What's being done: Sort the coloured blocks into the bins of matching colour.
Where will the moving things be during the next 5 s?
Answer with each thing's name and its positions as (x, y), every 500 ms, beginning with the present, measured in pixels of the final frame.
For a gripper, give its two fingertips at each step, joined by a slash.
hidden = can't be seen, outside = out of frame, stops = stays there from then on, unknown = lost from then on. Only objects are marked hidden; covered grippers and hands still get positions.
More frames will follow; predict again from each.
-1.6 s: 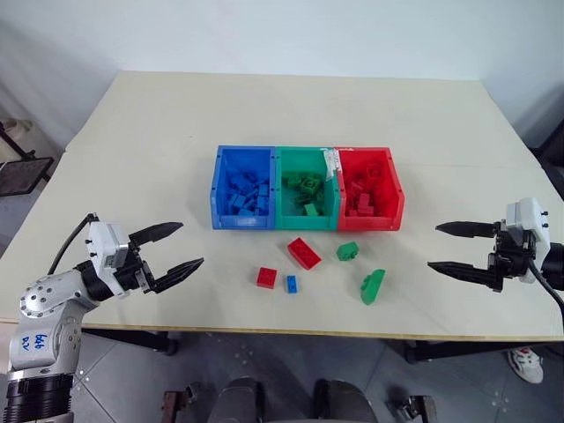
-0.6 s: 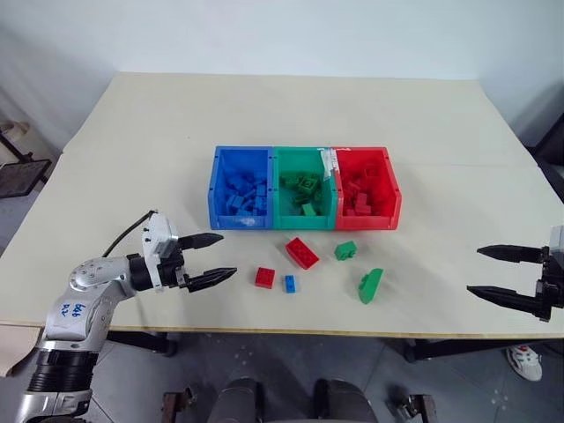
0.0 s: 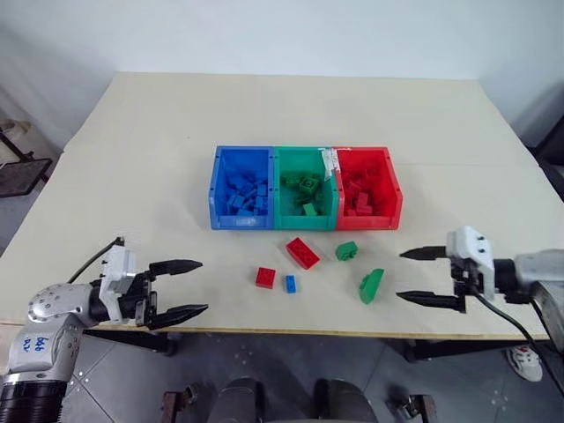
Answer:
long curved green block: (370, 286) (368, 273) (366, 260) (360, 218) (324, 207) (289, 196) (287, 196) stops
small green block: (345, 250) (343, 250) (341, 250) (338, 249) (340, 250) (341, 250) (340, 250) (339, 249) (341, 241) (326, 216) (300, 194)
left gripper: (203, 264)/(209, 306) (199, 262)/(206, 304) (195, 259)/(204, 301) (192, 254)/(203, 297) (190, 250)/(201, 293) (189, 247)/(200, 288) stops
right gripper: (399, 255)/(396, 293) (385, 250)/(382, 280) (372, 245)/(369, 266) (356, 211)/(352, 226) (351, 198)/(345, 224) (345, 186)/(338, 222) (362, 223)/(356, 256) (348, 236)/(339, 266) (343, 233)/(336, 251) (328, 196)/(317, 218) (314, 167)/(300, 196)

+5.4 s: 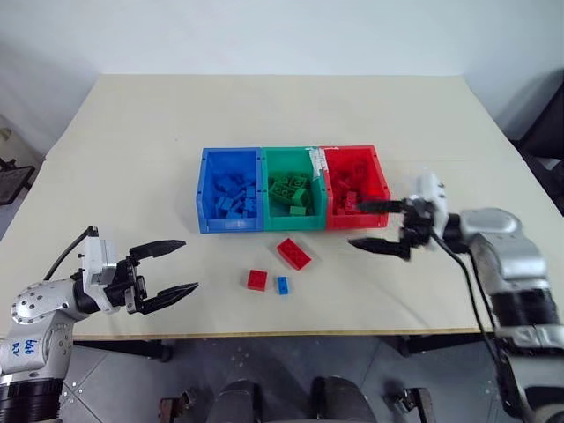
long curved green block: (283, 193) (285, 192) (285, 192) (285, 192) (283, 193) (283, 193) (285, 192) (283, 193) (287, 192) (293, 192) (296, 193)
small green block: (300, 197) (303, 197) (303, 197) (303, 197) (300, 197) (300, 197) (303, 197) (301, 197) (305, 197) (310, 197) (313, 197)
long red block: (294, 253) (297, 253) (297, 253) (298, 252) (300, 250) (327, 219) (352, 198) (349, 198) (352, 199) (357, 199) (360, 200)
left gripper: (186, 242)/(198, 284) (176, 244)/(188, 285) (174, 255)/(186, 296) (168, 260)/(181, 303) (168, 257)/(182, 300) (177, 251)/(189, 292) (183, 248)/(196, 288) (183, 249)/(196, 290) (187, 259)/(198, 301) (238, 261)/(256, 301) (308, 257)/(338, 290)
right gripper: (356, 206)/(348, 241) (427, 249)/(423, 285) (355, 245)/(346, 278) (304, 244)/(293, 271) (306, 246)/(297, 262) (335, 201)/(321, 223) (366, 174)/(352, 206) (394, 225)/(394, 263) (360, 244)/(364, 286) (365, 242)/(370, 284) (389, 234)/(397, 275)

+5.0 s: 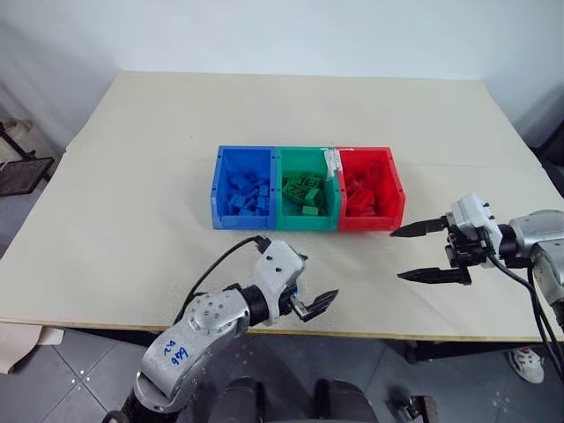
small blue block: (293, 285) (293, 285) (293, 285) (295, 289) (296, 290) (293, 214) (241, 179) (239, 184) stops
left gripper: (308, 257)/(338, 290) (290, 271)/(327, 304) (288, 270)/(324, 302) (285, 274)/(321, 307) (293, 284)/(308, 298) (286, 209)/(305, 221) (235, 167)/(252, 174) (239, 199)/(267, 231) (181, 278)/(195, 319) (227, 263)/(240, 305) (255, 251)/(268, 287)
right gripper: (389, 234)/(397, 275) (397, 234)/(405, 274) (399, 238)/(406, 278) (403, 239)/(409, 278) (403, 238)/(409, 278) (402, 235)/(407, 275) (397, 232)/(402, 272) (397, 224)/(398, 263) (393, 224)/(397, 263) (395, 224)/(397, 263) (399, 225)/(401, 264)

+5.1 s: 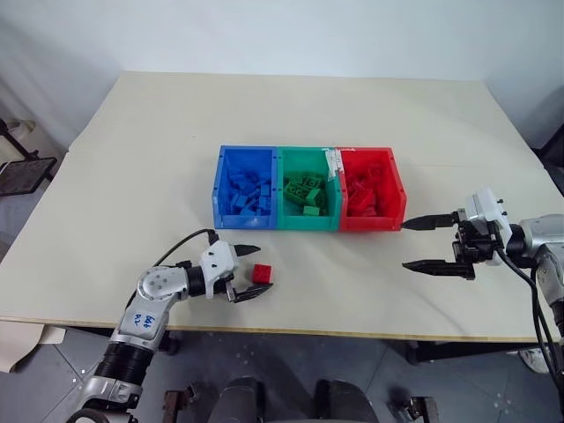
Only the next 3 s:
square red block: (262, 274) (296, 238) (340, 194) (365, 170) (361, 182) (357, 188) (357, 189)
left gripper: (261, 249)/(273, 284) (298, 219)/(312, 244) (339, 181)/(358, 199) (363, 156)/(386, 173) (358, 152)/(388, 181) (312, 187)/(339, 221) (255, 237)/(276, 272)
right gripper: (400, 226)/(402, 264) (410, 230)/(407, 267) (421, 234)/(413, 270) (430, 236)/(418, 271) (422, 229)/(410, 264) (409, 224)/(400, 259) (403, 222)/(396, 257)

